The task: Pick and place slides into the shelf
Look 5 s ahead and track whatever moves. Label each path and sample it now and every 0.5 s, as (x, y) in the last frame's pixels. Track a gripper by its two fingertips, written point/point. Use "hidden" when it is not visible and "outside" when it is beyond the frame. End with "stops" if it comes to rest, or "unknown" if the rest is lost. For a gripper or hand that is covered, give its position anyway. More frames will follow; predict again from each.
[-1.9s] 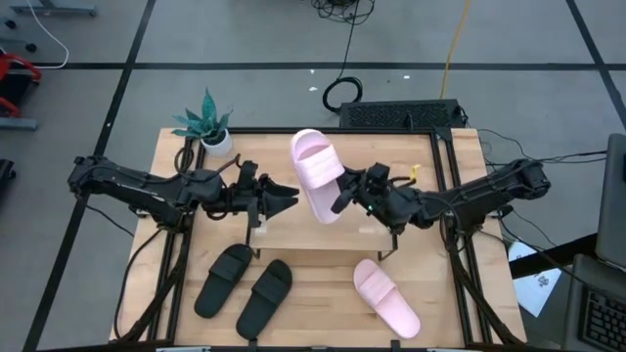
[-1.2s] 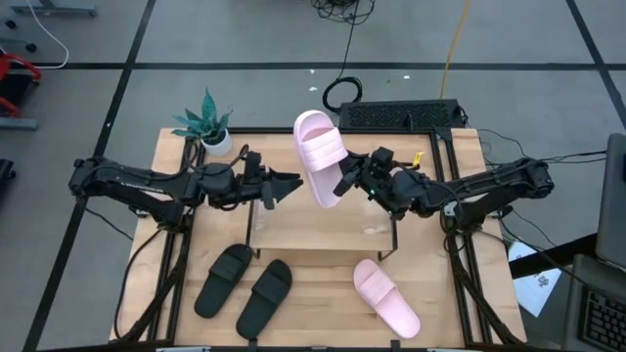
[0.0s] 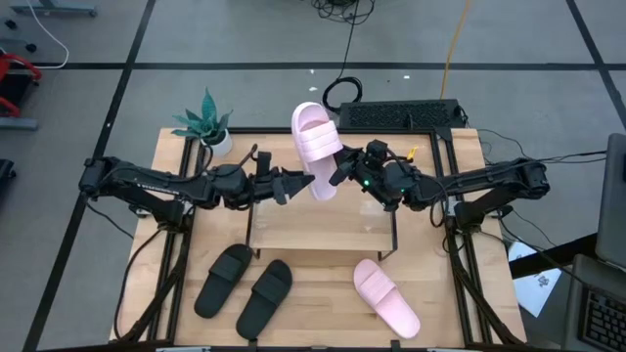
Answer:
pink slide: (317, 150) (301, 154) (294, 157) (294, 170) (297, 189) (301, 210) (301, 218) (328, 216) (362, 211) (365, 194) (362, 189)
robot's left gripper: (313, 172)/(315, 176) (314, 175)/(317, 177) (315, 178)/(315, 179) (300, 185)/(301, 186) (303, 215)/(303, 216) (302, 239)/(302, 240) (298, 247)/(298, 247) (323, 241)/(324, 240) (357, 238)/(358, 238) (364, 219)/(365, 219) (362, 215)/(363, 214)
robot's right gripper: (330, 141)/(330, 141) (314, 142)/(314, 142) (313, 144)/(315, 142) (317, 151)/(323, 146) (340, 129)/(347, 123) (331, 171)/(333, 161) (336, 190)/(334, 180) (336, 186)/(334, 176) (354, 174)/(352, 163) (390, 163)/(389, 152) (386, 167)/(384, 157)

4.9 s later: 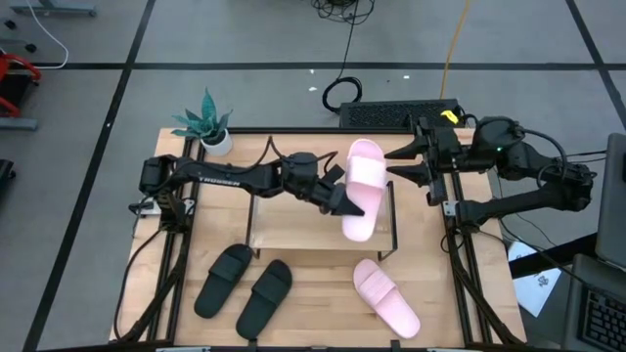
pink slide: (364, 190) (356, 185) (368, 186) (377, 194) (377, 202) (377, 211) (374, 212) (372, 211) (370, 211) (364, 209) (358, 205)
wooden shelf with black frame: (322, 217) (322, 217) (322, 217) (322, 217) (322, 217) (322, 217) (322, 216) (323, 215) (321, 215) (314, 213) (310, 210)
robot's left gripper: (363, 215)/(364, 214) (361, 212)/(363, 211) (372, 210)/(374, 209) (375, 220)/(378, 219) (379, 233)/(382, 232) (378, 235)/(381, 234) (371, 232)/(378, 231) (369, 232)/(380, 232) (363, 234)/(376, 234) (354, 229)/(367, 230) (350, 225)/(363, 225)
robot's right gripper: (386, 167)/(384, 157) (390, 167)/(388, 157) (412, 168)/(410, 157) (431, 167)/(429, 155) (437, 163)/(435, 151) (434, 165)/(433, 153) (434, 165)/(433, 153) (435, 164)/(433, 153) (435, 164)/(433, 153) (435, 164)/(433, 153) (430, 165)/(428, 154)

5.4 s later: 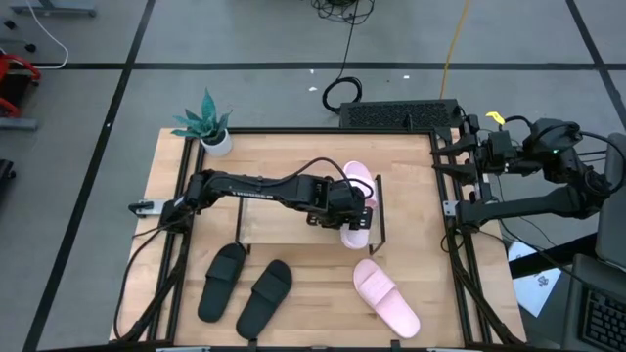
robot's left gripper: (346, 224)/(359, 225) (346, 221)/(359, 222) (347, 220)/(361, 220) (347, 218)/(361, 218) (342, 223)/(356, 224) (340, 194)/(353, 196) (341, 193)/(354, 194) (335, 165)/(348, 169) (331, 162)/(340, 167) (326, 158)/(336, 163) (329, 156)/(339, 159)

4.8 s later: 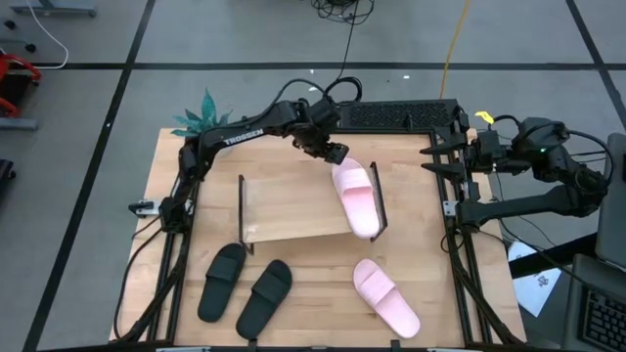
pink slide: (356, 198) (356, 198) (356, 198) (359, 199) (366, 197) (366, 195) (366, 193) (367, 191) (368, 195) stops
robot's left gripper: (328, 156)/(338, 160) (329, 155)/(340, 159) (338, 162)/(347, 165) (344, 162)/(347, 163) (348, 159)/(350, 159) (351, 154)/(352, 155) (352, 149)/(353, 150) (353, 153)/(354, 154) (355, 159)/(356, 160) (355, 158)/(361, 161) (354, 154)/(360, 157)
robot's right gripper: (418, 165)/(417, 153) (418, 165)/(417, 153) (418, 165)/(417, 153) (418, 164)/(417, 153) (418, 164)/(417, 153) (415, 165)/(414, 154) (407, 167)/(406, 156) stops

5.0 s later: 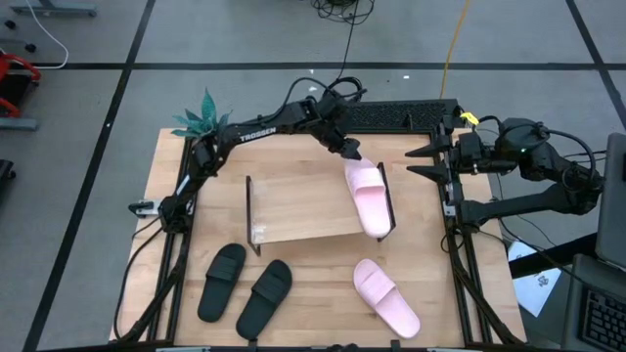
robot's left gripper: (354, 154)/(360, 157) (339, 118)/(346, 120) (306, 120)/(316, 127) (306, 149)/(317, 156) (309, 195)/(321, 205) (303, 213)/(314, 224) (302, 209)/(313, 220) (302, 209)/(314, 220) (302, 210)/(314, 220) (301, 214)/(313, 225) (301, 214)/(312, 225)
robot's right gripper: (406, 167)/(405, 155) (405, 171)/(404, 160) (413, 250)/(407, 242) (430, 293)/(421, 286) (416, 288)/(409, 280) (405, 301)/(399, 293) (398, 302)/(393, 294) (393, 297)/(389, 289) (386, 288)/(383, 281) (385, 291)/(383, 285) (391, 297)/(387, 289)

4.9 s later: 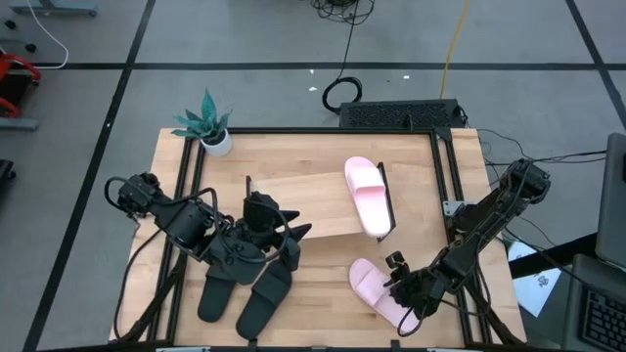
pink slide: (384, 295) (384, 295) (383, 291) (375, 279) (358, 257) (318, 207) (305, 179) (303, 153) (302, 128) (299, 107) (295, 91)
robot's left gripper: (301, 214)/(312, 225) (301, 214)/(312, 225) (301, 213)/(312, 225) (300, 211)/(312, 222) (284, 180)/(297, 192) (242, 131)/(253, 143) (226, 126)/(236, 141) (256, 146)/(266, 161) (268, 139)/(281, 152) (268, 133)/(284, 145) (267, 131)/(285, 141)
robot's right gripper: (390, 296)/(386, 289) (387, 290)/(383, 281) (382, 278)/(380, 272) (379, 283)/(379, 283) (359, 237)/(359, 236) (321, 185)/(321, 185) (324, 162)/(324, 162) (317, 137)/(317, 137) (320, 114)/(320, 114) (319, 93)/(320, 92) (314, 75)/(314, 75)

